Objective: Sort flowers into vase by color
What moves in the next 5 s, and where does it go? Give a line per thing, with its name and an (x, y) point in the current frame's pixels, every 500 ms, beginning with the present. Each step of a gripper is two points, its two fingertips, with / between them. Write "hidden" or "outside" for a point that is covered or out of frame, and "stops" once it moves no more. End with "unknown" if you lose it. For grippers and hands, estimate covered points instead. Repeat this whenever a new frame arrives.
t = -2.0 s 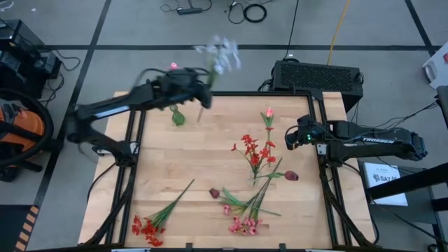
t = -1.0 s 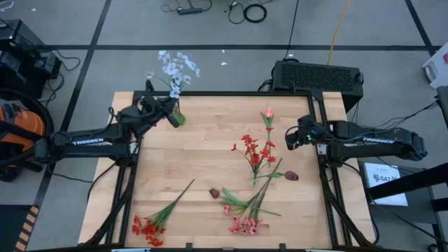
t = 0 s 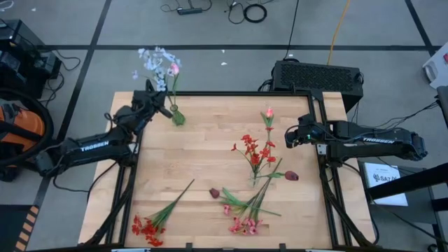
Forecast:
light blue flower bunch: (158, 69) (164, 72) (168, 76) (167, 80) stops
robot's left gripper: (166, 88)/(167, 88) (173, 94)/(173, 94) (171, 94)/(175, 96) (167, 92)/(173, 95) (166, 102)/(172, 105) (171, 116)/(175, 120) (184, 130)/(188, 134) (196, 141)/(200, 147) (196, 152)/(200, 157) (193, 155)/(196, 162) (191, 164)/(193, 171)
robot's right gripper: (291, 134)/(291, 134) (291, 132)/(291, 132) (291, 132)/(291, 132) (290, 132)/(290, 132) (288, 129)/(288, 129) (288, 127)/(288, 127) (288, 127)/(288, 127) (297, 153)/(297, 153) (298, 173)/(298, 173) (295, 210)/(295, 210) (267, 230)/(267, 230)

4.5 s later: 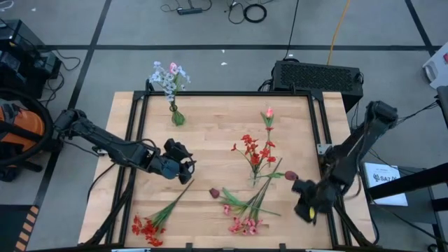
dark purple tulip: (235, 200) (235, 200) (235, 200) (235, 200) (235, 200) (235, 200) (235, 199) (235, 199) (237, 190) (243, 168) (251, 152)
robot's left gripper: (193, 155)/(196, 162) (191, 164)/(193, 171) (190, 169)/(192, 176) (189, 174)/(189, 182) stops
robot's right gripper: (295, 210)/(295, 210) (267, 230)/(267, 230) (245, 219)/(246, 216) (239, 207)/(241, 201) (241, 210)/(243, 204) (242, 206)/(244, 200) (243, 205)/(244, 201) (246, 207)/(246, 207) (242, 202)/(242, 202) (249, 181)/(249, 181) (253, 163)/(253, 163)

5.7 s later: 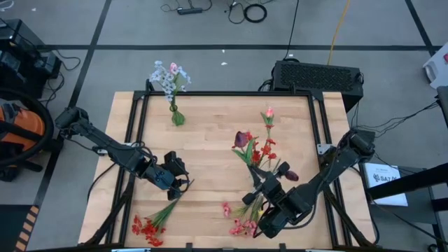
dark purple tulip: (245, 153) (244, 158) (244, 163) (242, 170) stops
robot's left gripper: (189, 174)/(189, 182) (189, 174)/(189, 182) (189, 174)/(189, 182) (189, 174)/(189, 182) (190, 174)/(190, 182) (193, 170)/(195, 177) (199, 163)/(201, 169) (199, 160)/(202, 166) (199, 159)/(202, 166) (199, 159)/(202, 165) (200, 153)/(203, 159)
robot's right gripper: (249, 162)/(249, 162) (248, 163)/(249, 163) (247, 165)/(250, 162) (254, 156)/(258, 152) (271, 135)/(272, 134) (271, 116)/(271, 116) (280, 108)/(280, 108) (281, 122)/(284, 122) (269, 125)/(277, 123) (265, 130)/(272, 128) (267, 121)/(267, 121)

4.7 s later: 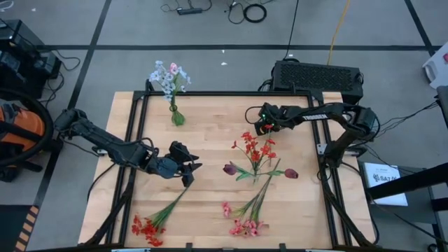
pink tulip: (268, 125) (267, 112) (283, 85) (275, 76) (227, 96) (196, 108) (190, 111) (184, 112) (176, 105) (169, 97) (164, 90)
robot's left gripper: (199, 158)/(202, 164) (200, 151)/(204, 157) (209, 137)/(212, 144) (206, 118)/(209, 125) (193, 111)/(196, 119) (190, 117)/(192, 126) (191, 119)/(192, 127) (192, 123)/(192, 124) (180, 112)/(180, 112) (164, 103)/(164, 103) (164, 97)/(164, 97)
robot's right gripper: (267, 129)/(271, 128) (267, 112)/(267, 112) (281, 91)/(281, 91) (268, 79)/(269, 79) (218, 98)/(218, 98) (190, 112)/(190, 112) (186, 114)/(186, 114) (186, 115)/(186, 114) (206, 106)/(207, 99) (265, 100)/(268, 96) (275, 114)/(278, 112)

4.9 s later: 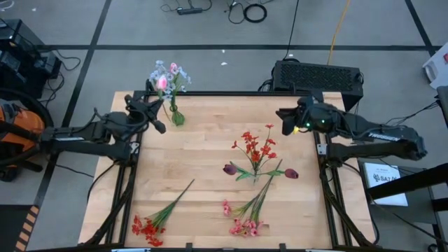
pink tulip: (162, 92) (169, 84) (174, 79) (175, 80) (175, 85) (176, 89) (177, 91) (179, 88) stops
robot's left gripper: (163, 99)/(163, 99) (169, 92)/(169, 92) (172, 87)/(172, 87) (173, 85)/(173, 85) (173, 90)/(173, 90) (176, 98)/(176, 99) (177, 101)/(180, 103) (175, 97)/(180, 102) (175, 102)/(179, 107) (181, 118)/(185, 124) (191, 142)/(195, 148)

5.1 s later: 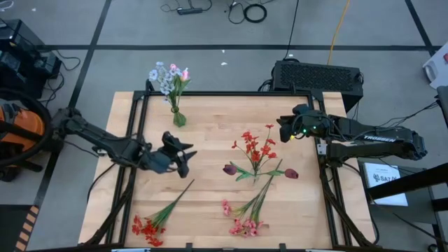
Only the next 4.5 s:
red flower bunch: (157, 220) (157, 220) (157, 220) (157, 220) (157, 220) (157, 220) (157, 220) (157, 220) (162, 200) (169, 170)
robot's left gripper: (194, 145)/(197, 152) (199, 158)/(203, 165) (199, 163)/(203, 170) (199, 163)/(202, 170) (199, 163)/(202, 169) (191, 172)/(196, 177) (175, 193)/(179, 198) (175, 196)/(179, 201) (182, 195)/(182, 195) (201, 183)/(200, 183)
robot's right gripper: (277, 120)/(280, 118) (277, 125)/(279, 122) (290, 137)/(293, 134) (294, 140)/(297, 138) (297, 143)/(300, 140) (298, 143)/(301, 140) (296, 142)/(299, 139) stops

